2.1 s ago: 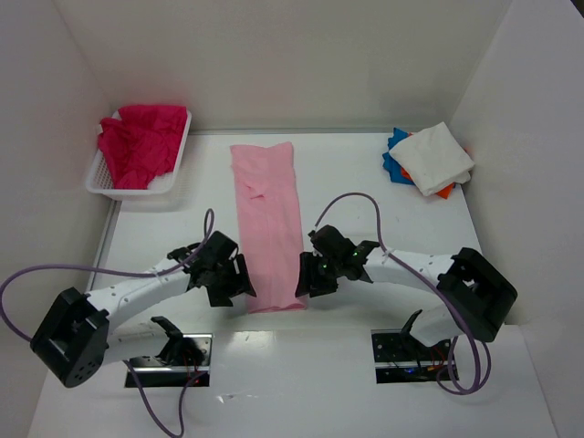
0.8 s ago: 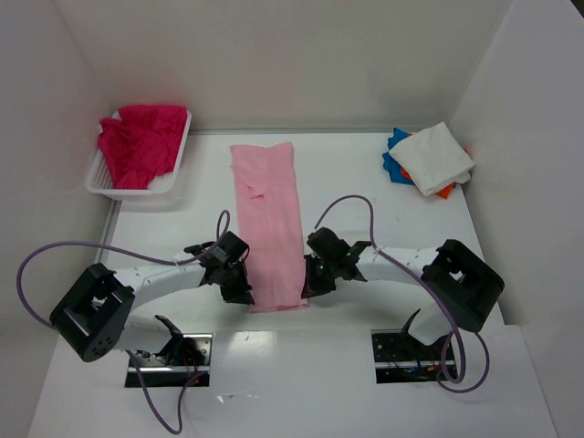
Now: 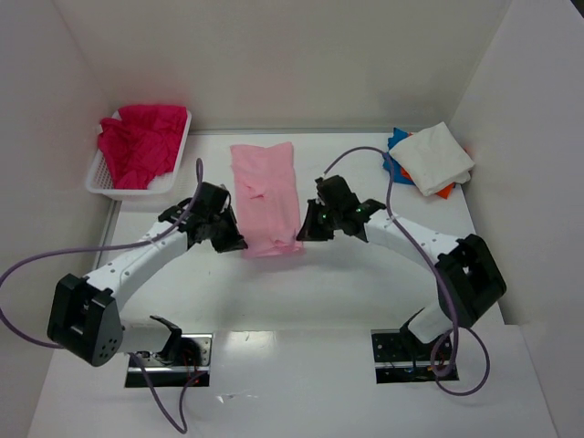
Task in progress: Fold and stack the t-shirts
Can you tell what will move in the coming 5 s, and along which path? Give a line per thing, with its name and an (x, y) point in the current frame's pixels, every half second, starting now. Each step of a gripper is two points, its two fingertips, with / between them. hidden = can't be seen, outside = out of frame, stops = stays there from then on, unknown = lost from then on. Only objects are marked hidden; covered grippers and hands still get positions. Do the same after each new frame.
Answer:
robot's left gripper: (246, 246)/(246, 246) (241, 217)/(241, 217) (242, 205)/(242, 205) (234, 201)/(243, 197) (230, 179)/(243, 174) (253, 215)/(253, 215) (254, 210)/(254, 210) (242, 192)/(250, 188) (228, 183)/(246, 176) (220, 233)/(239, 225) (228, 236)/(243, 229)
robot's right gripper: (298, 238)/(298, 238) (290, 204)/(290, 204) (288, 192)/(288, 192) (291, 192)/(297, 194) (299, 178)/(299, 178) (283, 201)/(283, 201) (277, 195)/(277, 195) (276, 186)/(276, 186) (299, 182)/(307, 184) (294, 219)/(311, 222) (289, 227)/(302, 230)

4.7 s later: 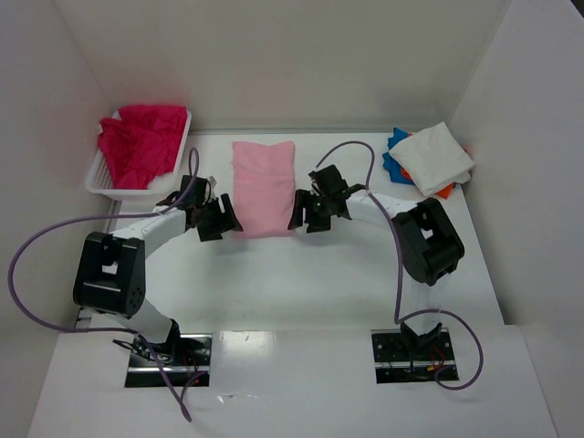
pink t-shirt: (264, 190) (264, 190) (264, 192) (263, 202) (263, 215) (270, 224) (271, 210) (271, 199) stops
robot's left gripper: (222, 237)/(241, 229) (230, 233)/(242, 228) (237, 234)/(237, 234) (239, 240)/(239, 240) (234, 228)/(234, 228) (232, 221)/(232, 221) (237, 195)/(237, 195) (231, 186)/(236, 181) (219, 181)/(230, 173) (249, 193)/(249, 193) (257, 216)/(257, 216)
robot's right gripper: (290, 227)/(307, 230) (289, 229)/(298, 231) (291, 229)/(291, 229) (291, 238)/(291, 238) (295, 221)/(295, 221) (300, 208)/(300, 208) (296, 180)/(296, 180) (288, 164)/(291, 165) (293, 164)/(301, 167) (304, 194)/(304, 194) (307, 212)/(307, 212)

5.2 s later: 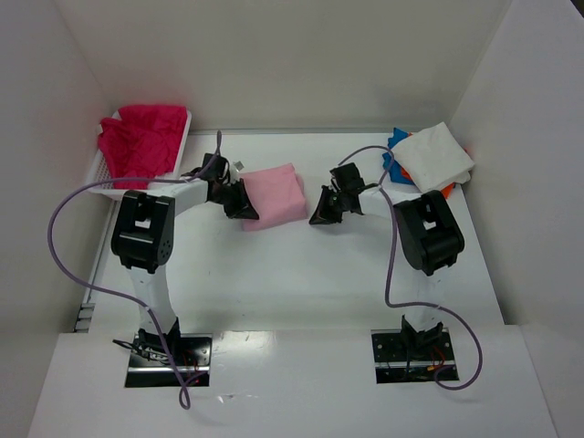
robot's left gripper: (258, 217)/(258, 217) (248, 209)/(248, 209) (255, 215)/(255, 215) (254, 217)/(254, 217) (251, 220)/(251, 220) (238, 197)/(243, 195) (231, 191)/(244, 185) (228, 196)/(246, 187) (228, 198)/(247, 189) (228, 198)/(247, 190) (220, 184)/(239, 176)
robot's right gripper: (310, 222)/(310, 222) (304, 204)/(304, 204) (293, 204)/(293, 204) (296, 211)/(296, 211) (309, 214)/(309, 214) (308, 188)/(308, 188) (294, 175)/(308, 179) (291, 188)/(309, 193) (287, 189)/(304, 193) (289, 193)/(296, 195) (297, 195)/(297, 195)

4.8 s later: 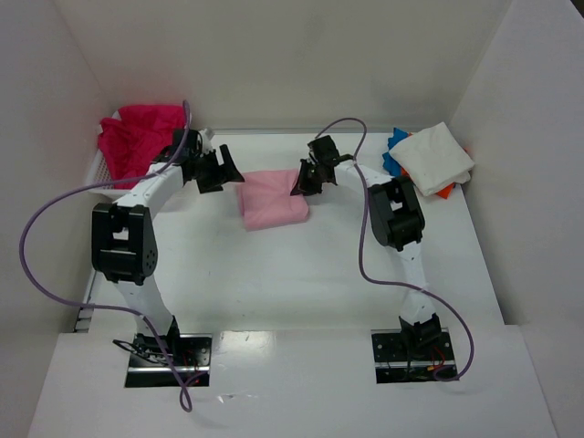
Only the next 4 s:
pink t-shirt: (272, 199) (305, 182) (364, 156) (408, 139) (428, 138) (437, 148) (438, 153) stops
robot's left gripper: (223, 188)/(243, 180) (218, 183)/(238, 176) (218, 187)/(237, 179) (217, 192)/(237, 184) (217, 193)/(237, 185) (218, 196)/(238, 188) (220, 199)/(239, 191) (214, 187)/(235, 180) (205, 171)/(229, 164)
robot's right gripper: (294, 196)/(294, 196) (323, 172)/(323, 172) (374, 146)/(374, 146) (428, 121)/(428, 121) (449, 127)/(449, 127) (450, 131)/(474, 140) (422, 136)/(446, 143) (421, 149)/(436, 154) (409, 134)/(435, 144)

